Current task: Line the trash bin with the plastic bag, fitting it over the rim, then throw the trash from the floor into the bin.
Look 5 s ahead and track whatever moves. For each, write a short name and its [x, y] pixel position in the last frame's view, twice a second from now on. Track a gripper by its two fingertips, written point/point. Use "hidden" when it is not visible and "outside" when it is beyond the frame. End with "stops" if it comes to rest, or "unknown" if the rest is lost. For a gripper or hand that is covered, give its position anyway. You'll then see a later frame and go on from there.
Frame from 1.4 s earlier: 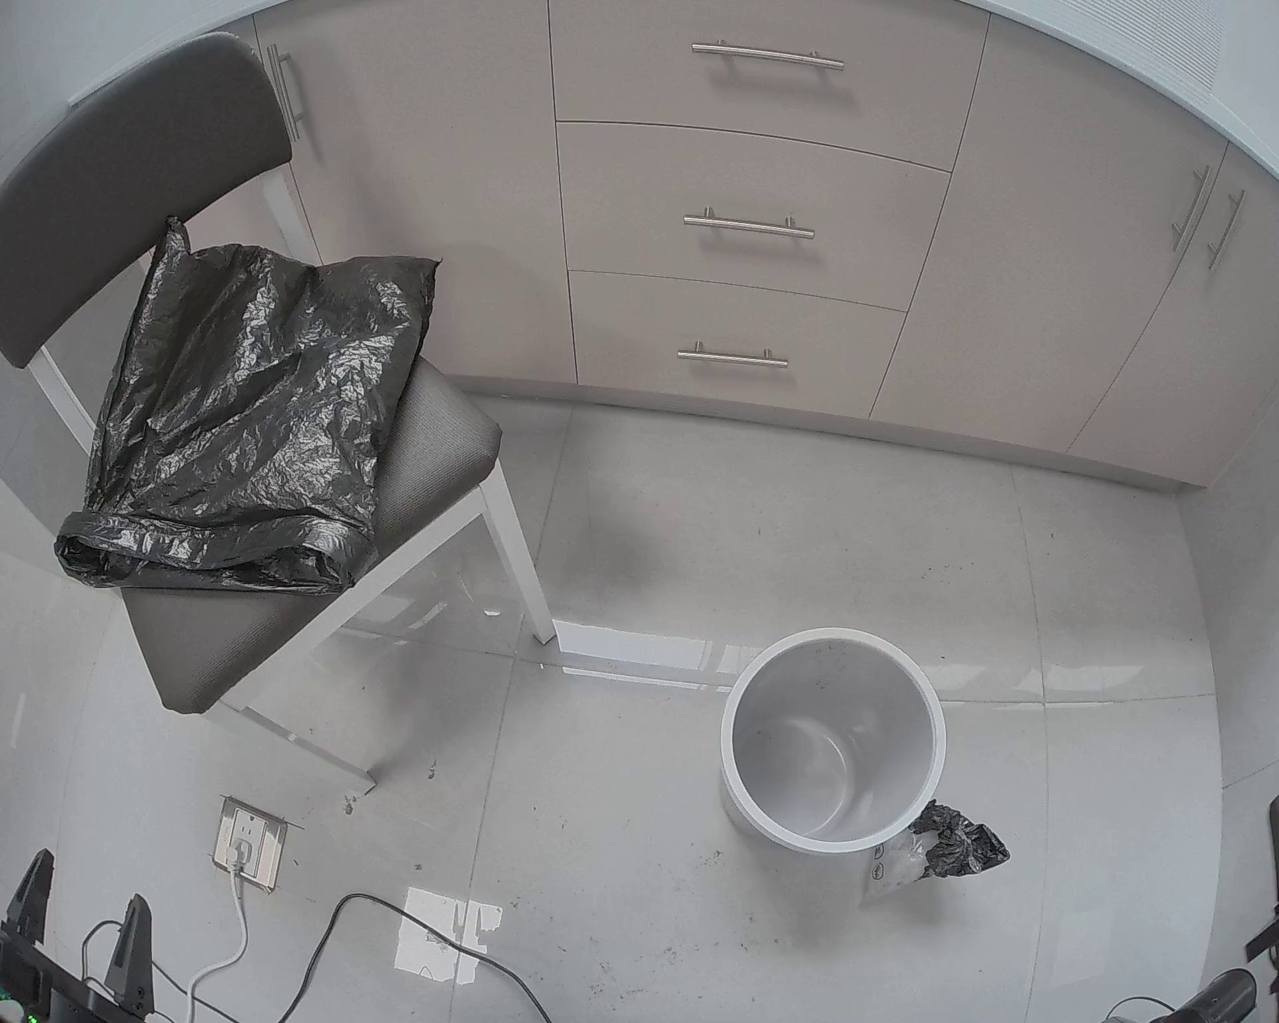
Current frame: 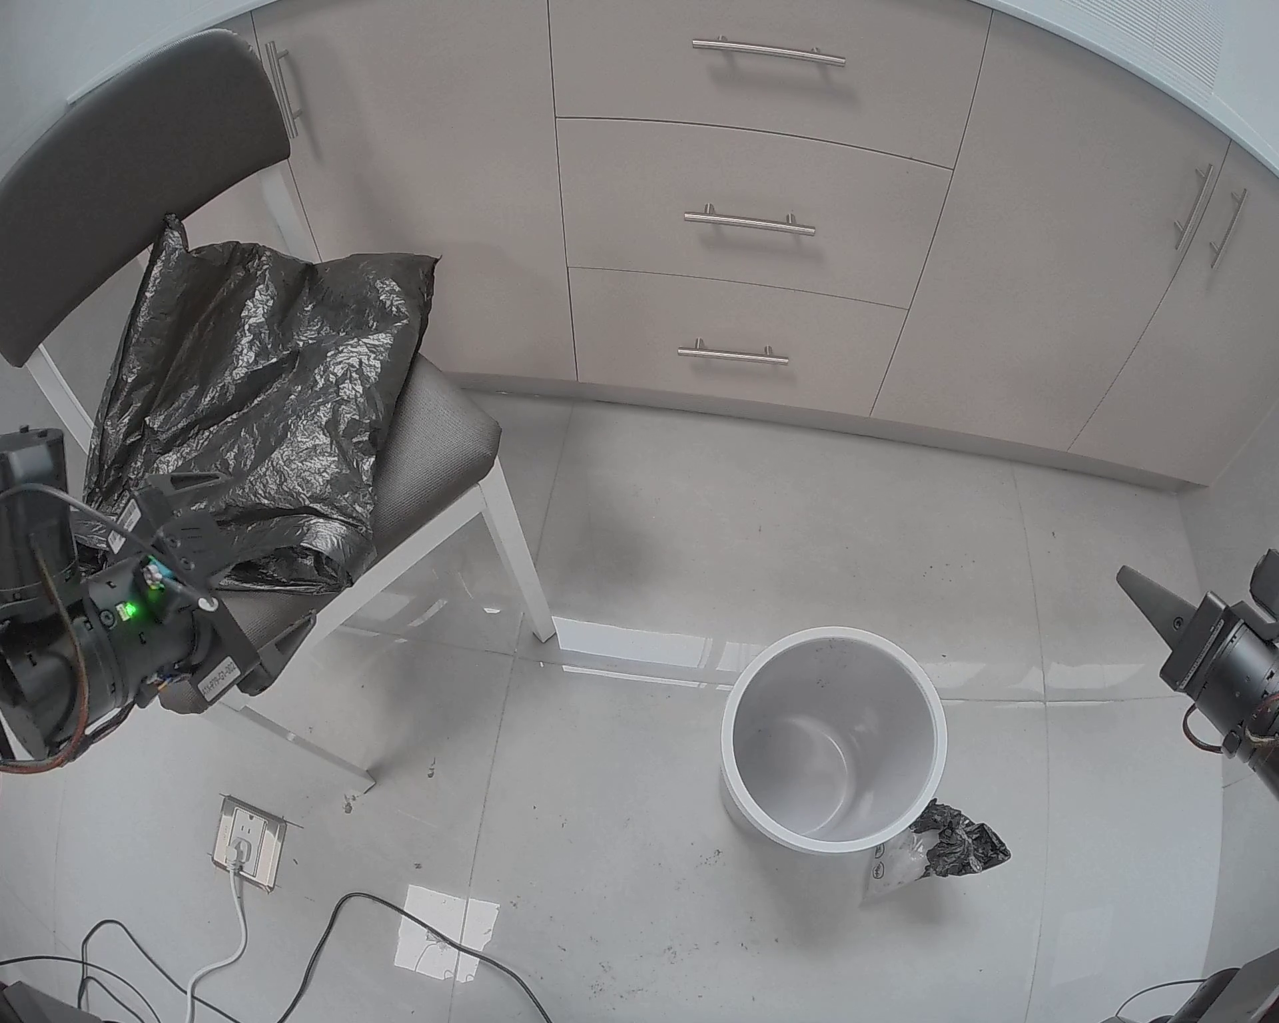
black plastic bag: [252, 416] [252, 416] [252, 416] [252, 416] [252, 414] [252, 414] [258, 409] [307, 408] [442, 455] [607, 511] [771, 568]
robot's left gripper: [228, 490]/[310, 617] [240, 472]/[306, 592] [258, 438]/[325, 549] [265, 450]/[330, 559] [267, 437]/[331, 540] [275, 435]/[341, 529] [343, 487]/[347, 490] [426, 426]/[431, 424] [605, 287]/[612, 282] [781, 322]/[789, 319] [838, 356]/[847, 352]
robot's right gripper: [1127, 566]/[1129, 568] [1119, 572]/[1121, 573] [1129, 557]/[1131, 559] [1129, 557]/[1131, 558] [1127, 559]/[1129, 561] [1132, 555]/[1134, 557] [1128, 565]/[1130, 567] [1108, 588]/[1110, 589] [1015, 638]/[1035, 636] [856, 720]/[954, 673] [855, 644]/[956, 612]

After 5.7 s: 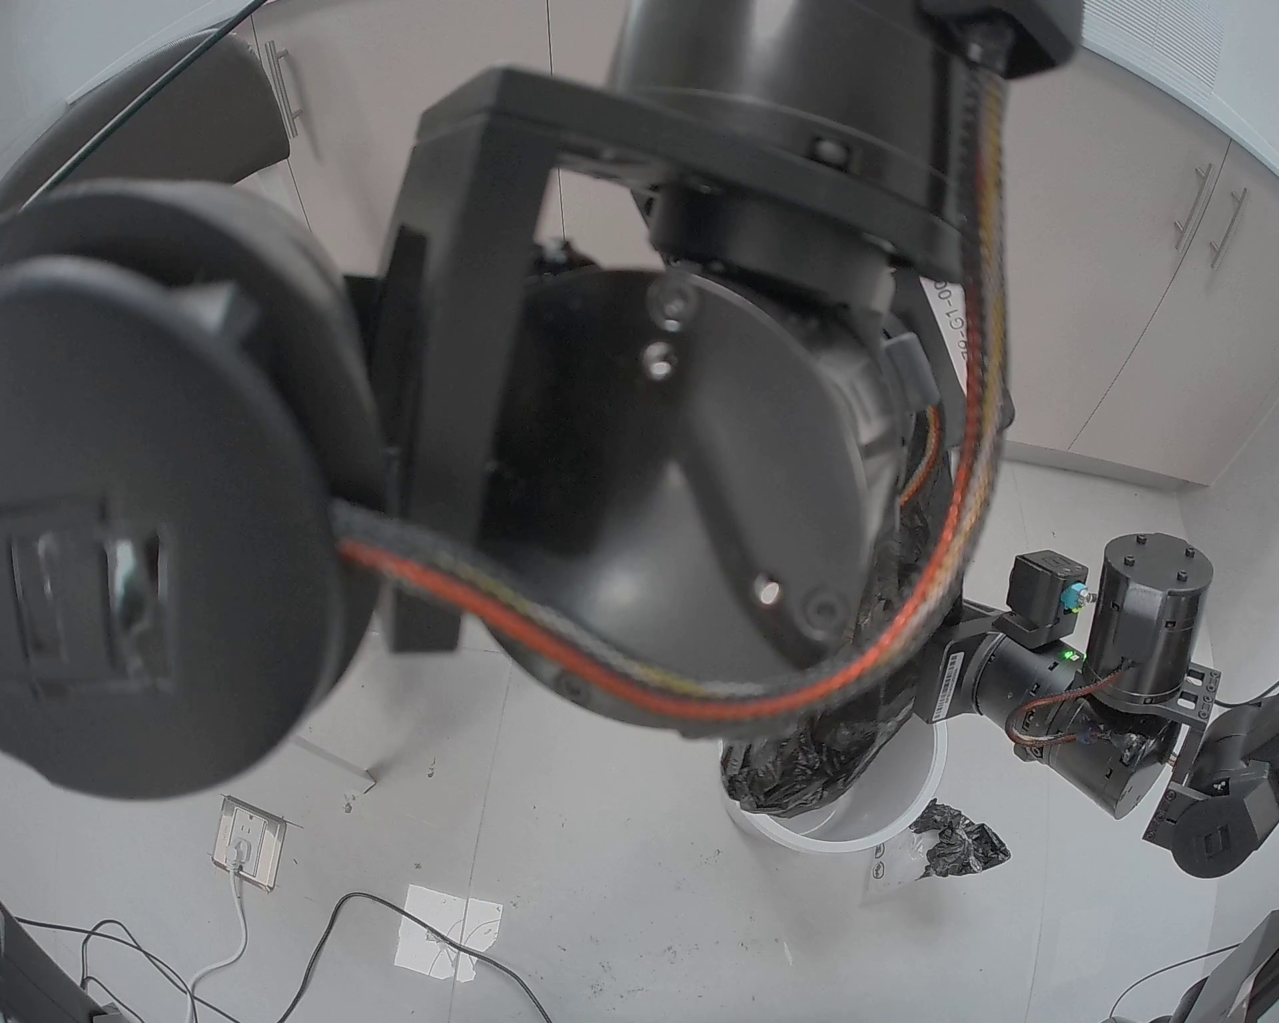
black plastic bag: [823, 579] [863, 609] [897, 659] [897, 637] [910, 641] [927, 660] [919, 688] [883, 719] [843, 719] stops
robot's left gripper: [851, 386]/[860, 383] [850, 414]/[859, 411] [800, 492]/[809, 490] [910, 511]/[919, 510] [941, 556]/[950, 554] [957, 550]/[966, 549] [911, 603]/[919, 602] [836, 644]/[844, 643] [757, 666]/[763, 665] [773, 708]/[779, 708] [795, 769]/[800, 769]
robot's right gripper: [892, 599]/[934, 592] [942, 592]/[947, 591] [1032, 649]/[1037, 647] [1112, 548]/[1116, 547] [1135, 570]/[1139, 568] [1174, 574]/[1177, 573] [1114, 665]/[1117, 663] [1035, 662]/[1038, 660] [978, 650]/[982, 648] [985, 697]/[989, 696] [995, 722]/[999, 722]

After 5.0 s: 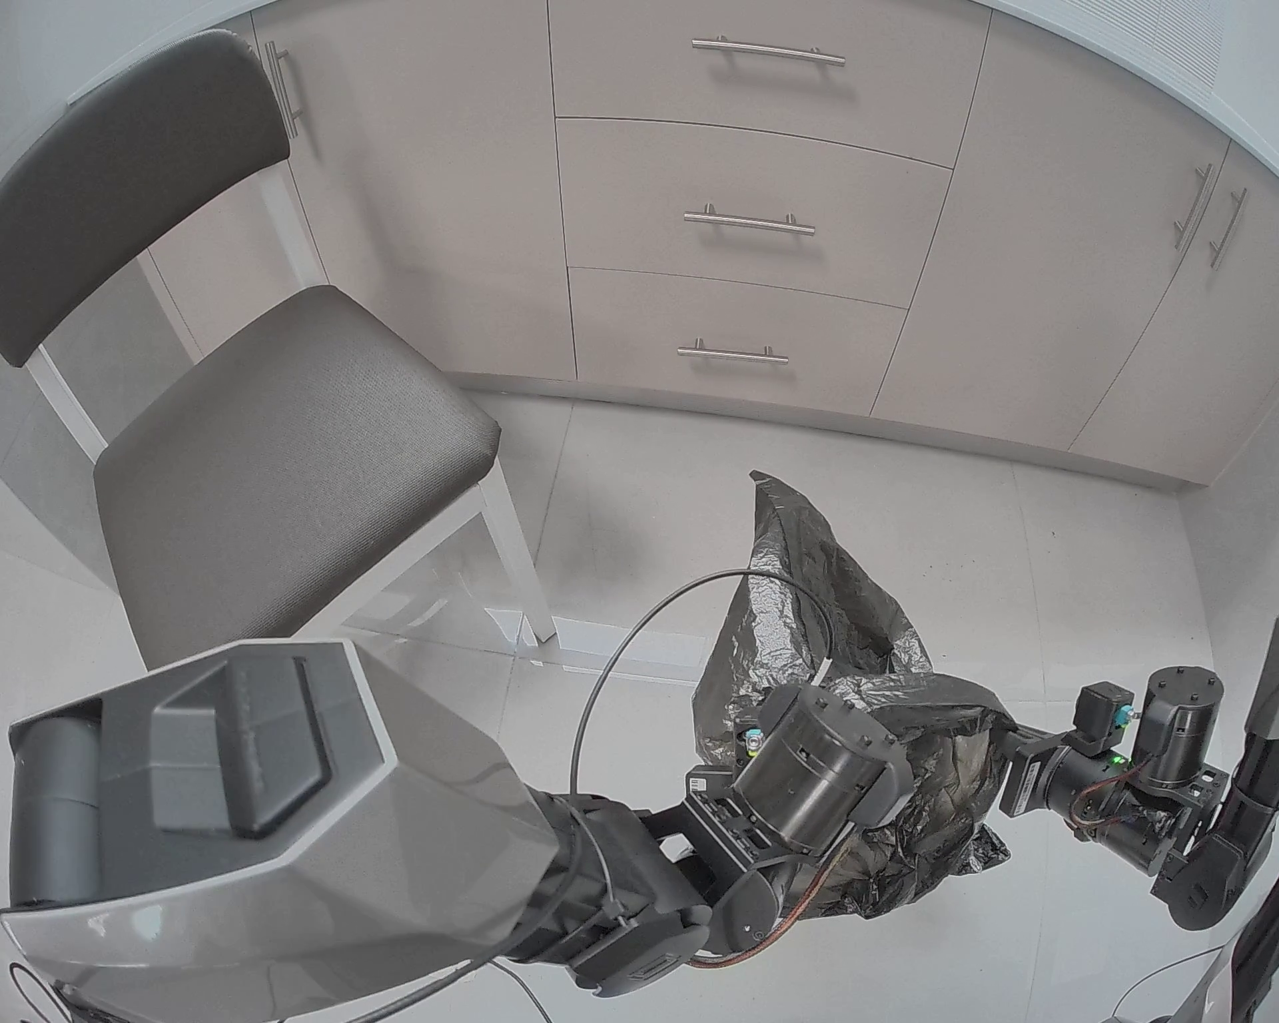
robot's left gripper: [795, 769]/[800, 769] [792, 817]/[797, 817] stops
robot's right gripper: [995, 722]/[999, 722] [986, 758]/[989, 758] [963, 768]/[1003, 758] [948, 758]/[1031, 732] [928, 661]/[1016, 642] [863, 397]/[962, 410] [758, 452]/[857, 457] [765, 531]/[859, 531] [771, 533]/[864, 535] [771, 509]/[862, 514] [764, 520]/[852, 523]

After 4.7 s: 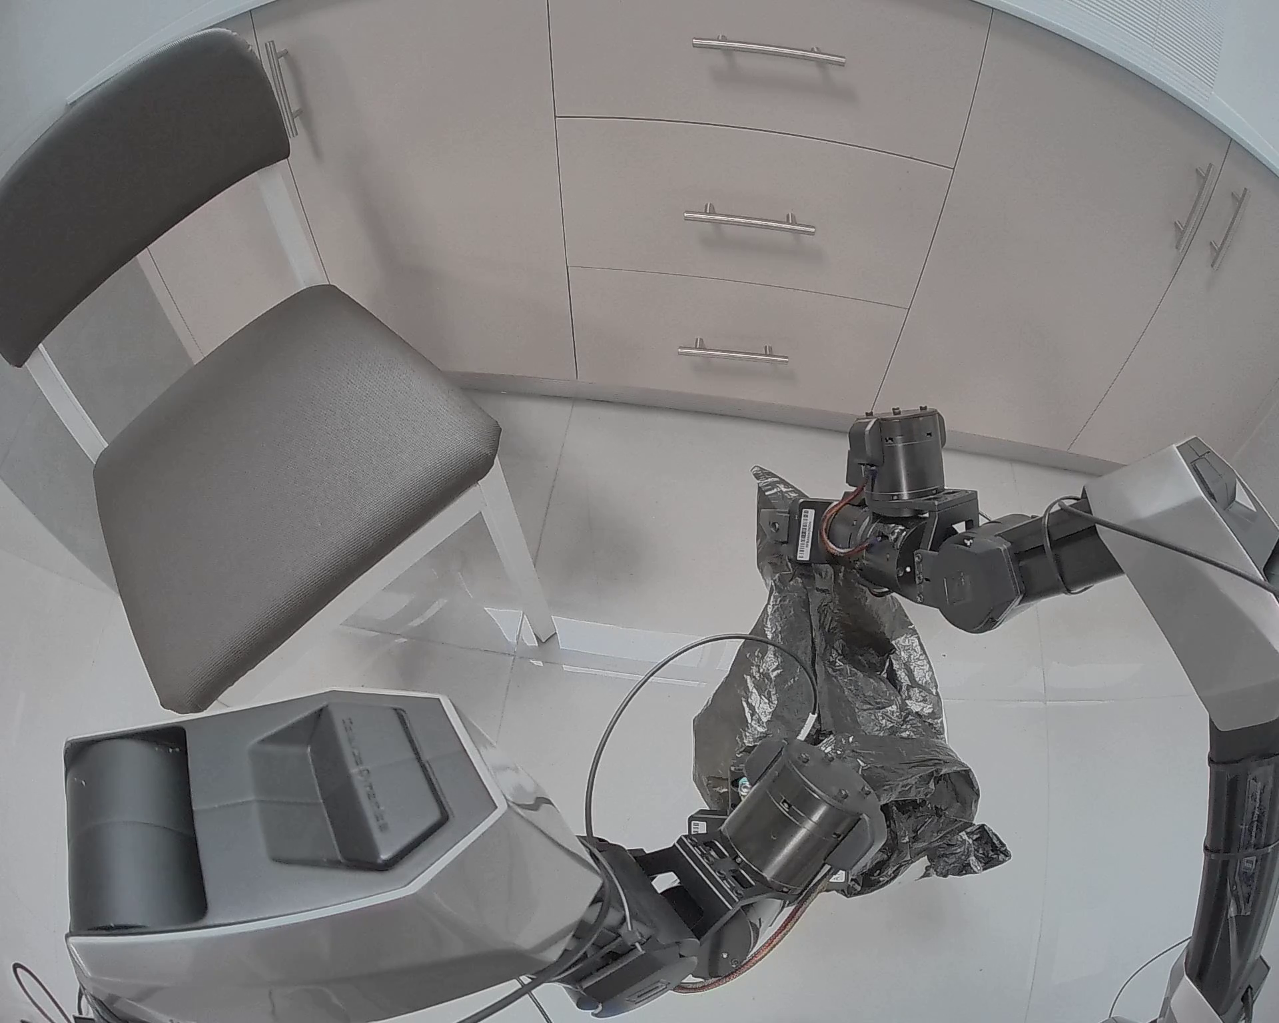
black plastic bag: [833, 709] [835, 714] [835, 731] [836, 750] [838, 761] [840, 772] stops
robot's left gripper: [797, 816]/[802, 817] [796, 817]/[802, 817] [796, 817]/[801, 817] [796, 817]/[801, 817] [796, 817]/[801, 817] [803, 808]/[808, 808] [801, 808]/[806, 808] [801, 808]/[806, 808] [799, 805]/[804, 805] [797, 798]/[802, 798] [798, 771]/[803, 770]
robot's right gripper: [769, 511]/[860, 515] [791, 523]/[825, 524] [819, 563]/[823, 563] [837, 635]/[841, 635] [846, 705]/[850, 705] [852, 711]/[855, 711] [835, 716]/[838, 716] [803, 704]/[876, 706] [836, 654]/[916, 667] [897, 674]/[976, 686] [945, 787]/[1026, 777]

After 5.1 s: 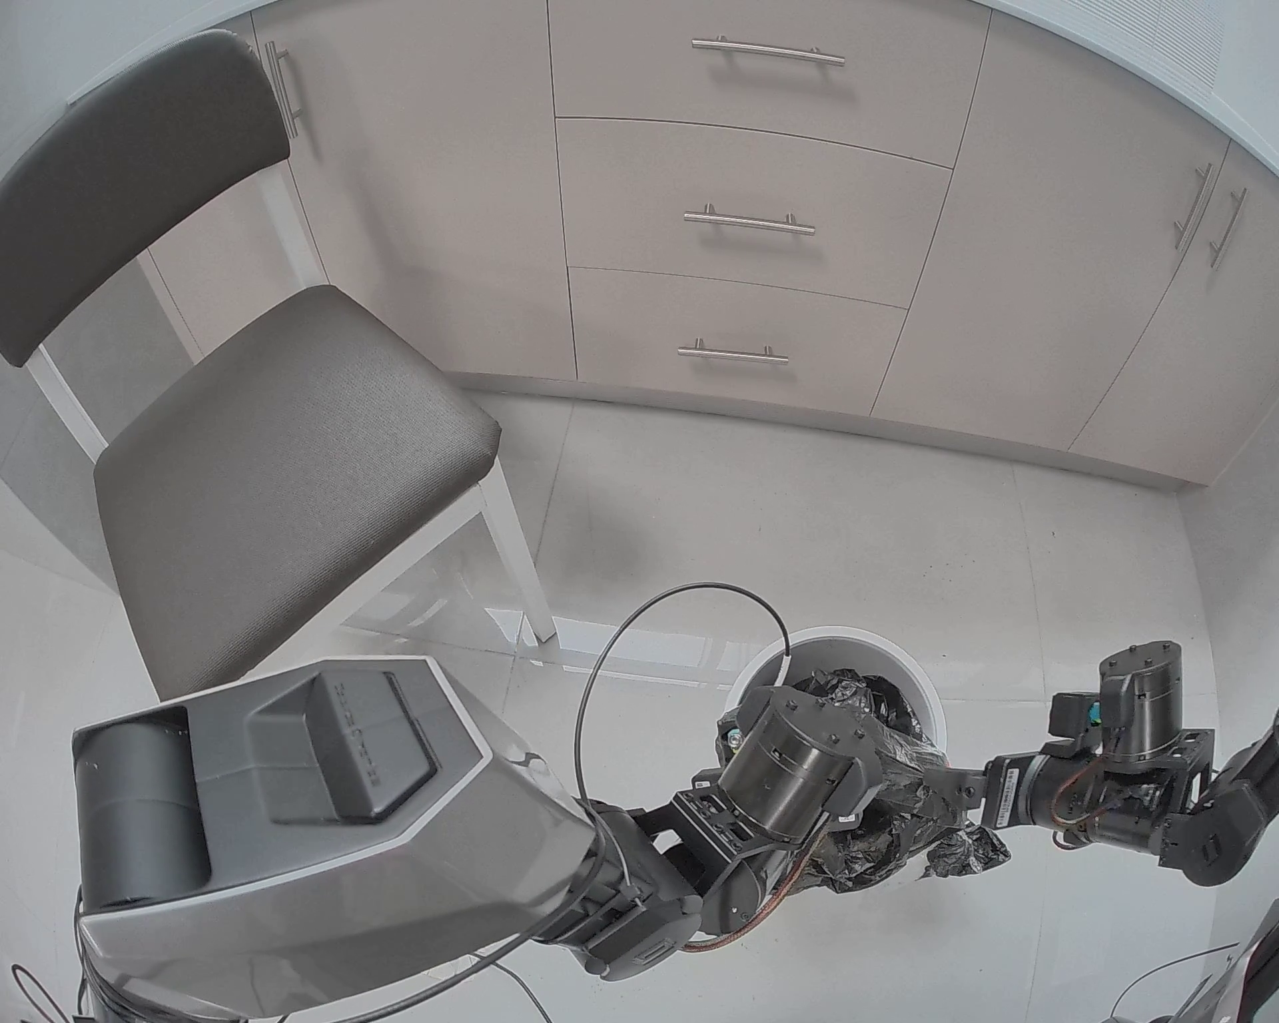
black plastic bag: [833, 779] [832, 779] [835, 775] [843, 766] [852, 757] [856, 750] [853, 748] [852, 752] [846, 755] stops
robot's left gripper: [802, 763]/[808, 762] [818, 750]/[823, 750] [809, 748]/[813, 747] [818, 755]/[823, 755] [785, 735]/[790, 735] [776, 699]/[781, 700] [755, 697]/[759, 698] [754, 698]/[758, 699] [701, 684]/[805, 709] [684, 677]/[787, 702] [658, 666]/[759, 687]
robot's right gripper: [931, 767]/[1014, 758] [878, 803]/[965, 787] [904, 740]/[987, 735] [894, 687]/[974, 694] [911, 629]/[985, 644] [919, 614]/[987, 634] [911, 618]/[977, 641] [893, 628]/[961, 650] [890, 633]/[957, 655] stops

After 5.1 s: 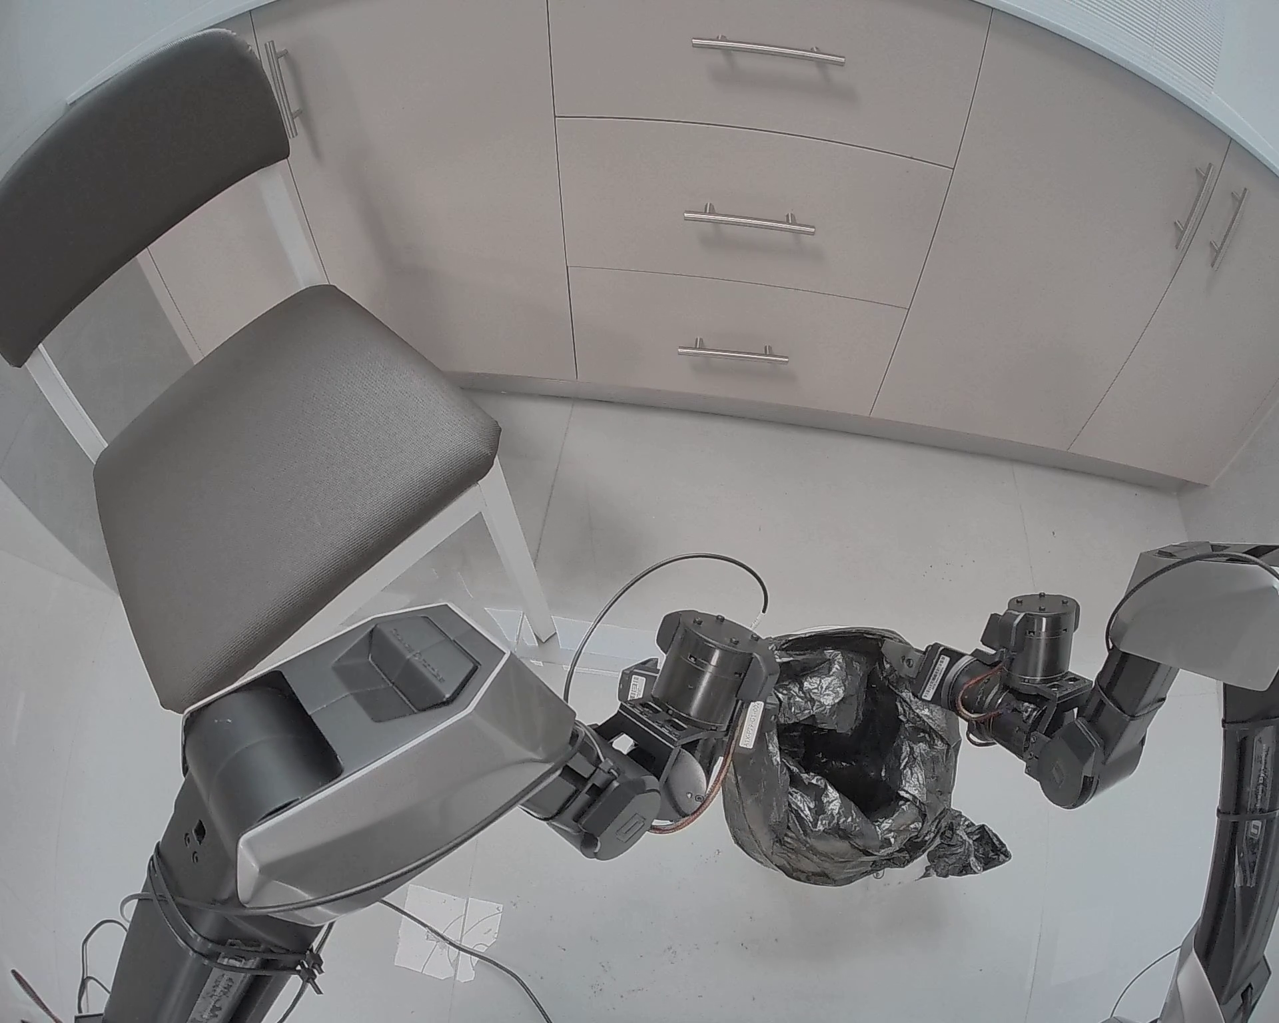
robot's left gripper: [659, 669]/[759, 690] [670, 665]/[769, 688] [648, 639]/[743, 661] [628, 627]/[721, 646] [629, 649]/[719, 668] [627, 668]/[716, 689] [623, 685]/[712, 702] [614, 668]/[711, 678] [641, 661]/[743, 671] [680, 695]/[781, 710] [692, 684]/[789, 699]
robot's right gripper: [890, 641]/[957, 664] [887, 643]/[954, 665] [891, 630]/[958, 656] [898, 624]/[964, 652] [911, 635]/[975, 663] [916, 641]/[978, 669] [922, 635]/[984, 666] [926, 613]/[989, 643] [902, 658]/[967, 682] [902, 682]/[966, 705] [909, 683]/[974, 707]

